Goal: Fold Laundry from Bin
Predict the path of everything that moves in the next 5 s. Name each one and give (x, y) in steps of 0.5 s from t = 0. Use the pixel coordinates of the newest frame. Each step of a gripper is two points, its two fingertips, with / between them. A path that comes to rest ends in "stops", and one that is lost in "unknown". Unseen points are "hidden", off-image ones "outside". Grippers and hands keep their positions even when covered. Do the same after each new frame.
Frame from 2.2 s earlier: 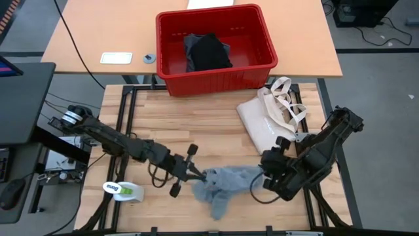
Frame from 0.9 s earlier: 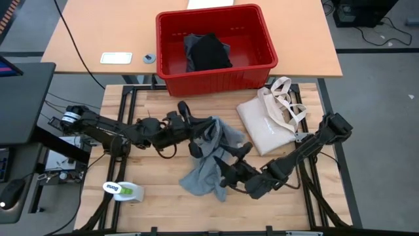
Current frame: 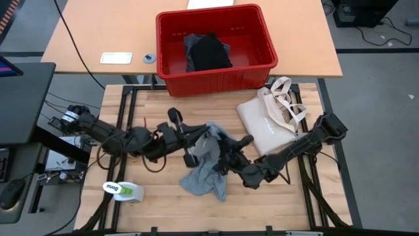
blue-grey T-shirt: (209, 164) (209, 168) (208, 169) (209, 170) (212, 169) (212, 169) (214, 168) (215, 161) (216, 151) (223, 136) (232, 132)
robot's left gripper: (209, 126)/(209, 126) (206, 134)/(206, 134) (208, 140)/(208, 140) (205, 148)/(205, 148) (206, 145)/(206, 145) (196, 155)/(196, 155) (198, 147)/(198, 148) (197, 142)/(199, 157) (199, 160)/(203, 173) (202, 154)/(209, 167) (211, 147)/(218, 159)
robot's right gripper: (218, 135)/(220, 133) (226, 151)/(227, 150) (220, 152)/(225, 146) (226, 149)/(227, 148) (235, 158)/(235, 158) (219, 173)/(219, 173) (240, 155)/(240, 154) (240, 127)/(240, 127) (230, 93)/(231, 93) (245, 63)/(246, 63) (241, 70)/(242, 70)

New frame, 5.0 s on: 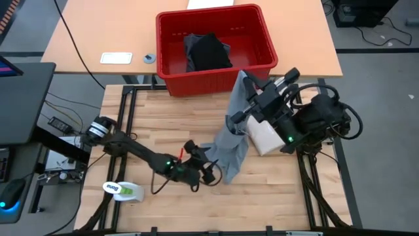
blue-grey T-shirt: (232, 132) (234, 131) (215, 154) (204, 170) (209, 180) (213, 185) (212, 183) (212, 181) stops
robot's left gripper: (211, 147)/(218, 159) (218, 145)/(220, 151) (189, 179)/(189, 180) (166, 168)/(166, 169) (164, 192)/(164, 193) (167, 190)/(167, 190) (183, 179)/(183, 180) (182, 174)/(182, 175) (185, 168)/(185, 172) (186, 171)/(184, 182) (184, 172)/(184, 180)
robot's right gripper: (241, 70)/(242, 70) (243, 76)/(244, 75) (237, 93)/(237, 92) (240, 142)/(240, 142) (271, 190)/(271, 189) (276, 199)/(276, 199) (272, 183)/(272, 183) (270, 172)/(270, 171) (265, 160)/(265, 158) stops

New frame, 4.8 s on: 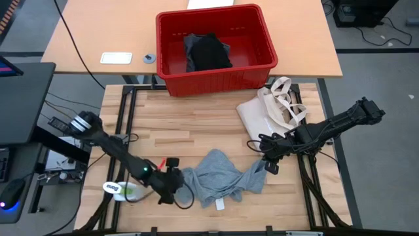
blue-grey T-shirt: (213, 179) (214, 179) (215, 179) (215, 178) (214, 177) (215, 176) (216, 176) (217, 174) (214, 154) (211, 134) (199, 94)
robot's left gripper: (183, 177)/(182, 185) (184, 174)/(183, 182) (183, 171)/(183, 177) (183, 169)/(183, 169) (176, 162)/(176, 162) (174, 164)/(174, 165) (174, 165)/(174, 165) (172, 167)/(172, 167) (167, 139)/(167, 139) (147, 84)/(148, 85) (109, 53)/(109, 54)
robot's right gripper: (263, 160)/(263, 158) (262, 160)/(263, 158) (262, 159)/(262, 157) (254, 163)/(254, 161) (252, 163)/(252, 161) (252, 160)/(251, 152) (250, 158)/(250, 153) (263, 147)/(263, 147) (260, 131)/(260, 131) (267, 85)/(267, 85) (283, 42)/(283, 42)

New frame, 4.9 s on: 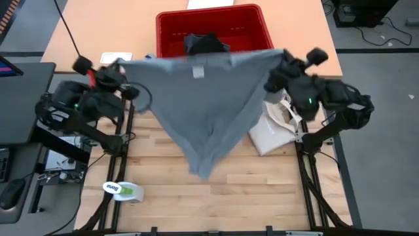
blue-grey T-shirt: (202, 101) (190, 73) (194, 87) (203, 128) (207, 155) (208, 164) stops
robot's left gripper: (120, 59)/(121, 59) (86, 48)/(87, 49) (130, 84)/(130, 84) (177, 147)/(177, 148) (199, 198)/(199, 199) (208, 192)/(208, 193) (213, 188)/(213, 189) stops
robot's right gripper: (283, 51)/(283, 50) (281, 17)/(281, 17) (252, 44)/(252, 44) (240, 124)/(240, 124) (236, 192)/(236, 191) (229, 185)/(229, 185) (227, 188)/(227, 187) stops

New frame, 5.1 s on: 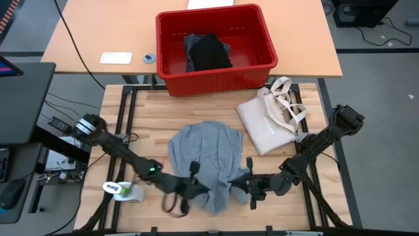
blue-grey T-shirt: (208, 165) (209, 161) (211, 158) (212, 154) (210, 156) (208, 178) (223, 211) (220, 183) (216, 178) (217, 184) (221, 202)
robot's left gripper: (211, 191)/(211, 192) (193, 180)/(192, 181) (161, 133)/(161, 134) (139, 105)/(139, 106) (157, 102)/(157, 103) (158, 169)/(158, 170) (167, 194)/(167, 195) (208, 128)/(208, 128) (191, 139)/(191, 139) (184, 165)/(184, 165) (192, 230)/(191, 231)
robot's right gripper: (228, 184)/(228, 183) (235, 183)/(235, 182) (254, 178)/(254, 177) (288, 127)/(288, 126) (265, 106)/(265, 105) (259, 188)/(258, 187) (262, 195)/(261, 194) (228, 135)/(229, 134) (241, 147)/(241, 147) (251, 175)/(251, 174) (264, 224)/(264, 224)

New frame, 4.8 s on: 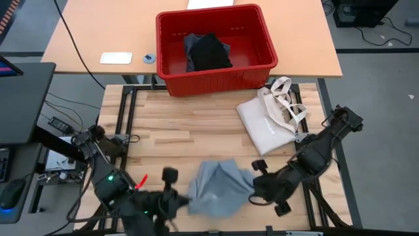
blue-grey T-shirt: (220, 188) (225, 216) (240, 222) (251, 228) (242, 232) hidden (300, 229) (239, 204) (227, 195) (227, 195) (221, 205)
robot's left gripper: (192, 200)/(192, 201) outside outside outside outside outside outside (207, 169)/(208, 171) (212, 170)/(212, 171) (215, 159)/(215, 159) (210, 185)/(210, 185)
robot's right gripper: (255, 199)/(255, 198) outside (409, 222)/(408, 220) outside outside outside (339, 215)/(338, 212) (250, 149)/(251, 148) (234, 134)/(234, 133) (225, 139)/(225, 139) (207, 167)/(207, 167)

